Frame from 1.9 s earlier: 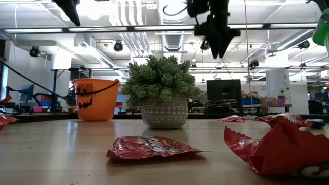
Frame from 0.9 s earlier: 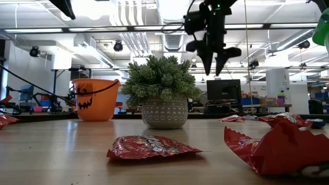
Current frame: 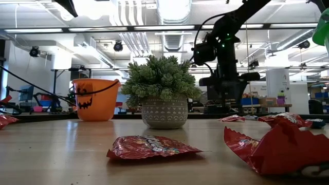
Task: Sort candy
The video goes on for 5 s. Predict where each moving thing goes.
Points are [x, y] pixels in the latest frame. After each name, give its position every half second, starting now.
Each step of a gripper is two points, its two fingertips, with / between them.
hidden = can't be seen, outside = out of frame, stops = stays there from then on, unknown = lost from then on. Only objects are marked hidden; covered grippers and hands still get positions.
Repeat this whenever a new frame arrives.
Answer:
red Skittles candy packet: [232, 119] [232, 119] [232, 119] [234, 118] [232, 111] [221, 76] [189, 39] [161, 10] hidden hidden hidden
robot's left gripper: [76, 16]/[73, 13] [78, 17]/[75, 14] [78, 17]/[75, 14] [78, 17]/[75, 15] [75, 18]/[72, 17] [81, 11]/[77, 7] outside outside outside outside outside
robot's right gripper: [226, 106]/[238, 105] [227, 114]/[240, 113] [229, 120]/[241, 119] [235, 121]/[237, 120] [235, 112]/[235, 112] [225, 76]/[225, 76] [186, 39]/[186, 39] [159, 10]/[159, 10] outside outside outside

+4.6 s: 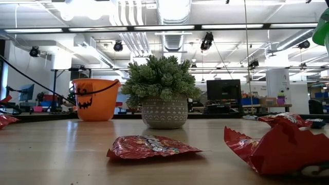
red Skittles candy packet: hidden hidden hidden hidden [129, 5] [112, 19] [97, 32] [97, 47] [103, 77] hidden hidden
robot's left gripper: outside outside outside outside outside [112, 11]/[113, 11] [96, 29]/[96, 28] [98, 36]/[99, 36] [102, 41]/[103, 42] [97, 33]/[99, 33] [95, 30]/[97, 30]
robot's right gripper: outside outside outside outside outside [198, 5]/[199, 10] [197, 7]/[199, 11] [195, 12]/[199, 15] [196, 12]/[199, 15] [202, 20]/[206, 23] [221, 47]/[228, 48]

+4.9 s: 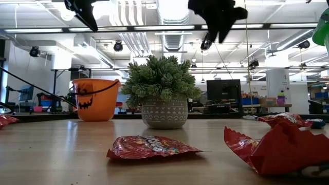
red Skittles candy packet: [284, 121] [284, 121] [284, 121] [284, 121] [284, 121] [284, 121] [284, 121] [285, 121] [285, 122] [263, 98] [234, 69]
robot's left gripper: [95, 30]/[97, 30] [95, 30]/[97, 30] [95, 30]/[97, 30] [91, 32]/[94, 32] [83, 35]/[85, 35] [82, 35]/[84, 35] stops
robot's right gripper: [215, 42]/[222, 43] [245, 59]/[255, 57] [256, 65]/[263, 63] [247, 67]/[250, 65] [265, 83]/[269, 80] [257, 83]/[267, 83] [267, 88]/[278, 87] [275, 105]/[288, 105] [282, 121]/[296, 121] [283, 118]/[284, 118] [233, 70]/[233, 70]

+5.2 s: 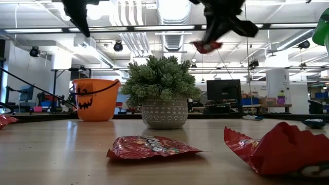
red Skittles candy packet: [207, 47] [184, 34] [172, 24] [169, 22] [166, 19] [164, 15] [163, 14] [163, 13] [164, 13] [156, 25] [135, 46]
robot's left gripper: [88, 36]/[88, 35] [120, 16]/[120, 11] [144, 19]/[144, 13] [158, 16]/[158, 9] [159, 14]/[159, 7] [159, 17]/[159, 10] [160, 13]/[159, 7] [160, 9]/[160, 9] [160, 9]/[160, 9] [157, 17]/[157, 17] [136, 40]/[136, 40]
robot's right gripper: [206, 47]/[206, 47] [183, 35]/[183, 35] [171, 26]/[171, 26] [168, 24]/[168, 24] [164, 18]/[164, 18] [161, 12]/[161, 12] [161, 11]/[161, 11] [160, 11]/[160, 11] [159, 8]/[161, 12] [192, 3]/[196, 11] [217, 5]/[221, 11]

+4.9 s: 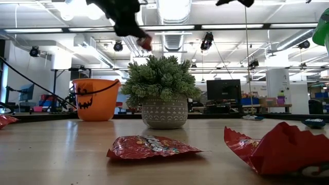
red Skittles candy packet: [144, 42] [111, 55] [98, 57] hidden hidden hidden hidden hidden hidden hidden hidden
robot's left gripper: [145, 36]/[145, 36] [113, 49]/[113, 49] [100, 52]/[100, 52] [95, 53]/[96, 53] [92, 52]/[94, 52] [73, 38]/[74, 34] [49, 12]/[53, 4] outside outside outside outside
robot's right gripper: outside/[215, 6] [220, 19]/[223, 23] [219, 32]/[221, 35] [220, 34]/[222, 36] [218, 33]/[221, 36] [217, 32]/[221, 36] [217, 32]/[221, 35] [217, 32]/[220, 35] [220, 29]/[223, 34] [223, 26]/[226, 32] [229, 15]/[230, 22]

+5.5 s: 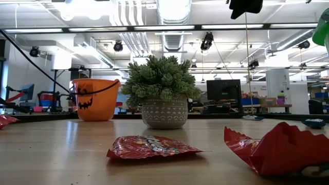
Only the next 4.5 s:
robot's right gripper: [233, 9]/[234, 18] [233, 9]/[234, 17] [233, 8]/[234, 17] [236, 5]/[236, 14] [239, 1]/[239, 11] [239, 1]/[239, 11] [239, 0]/[239, 10] outside outside outside

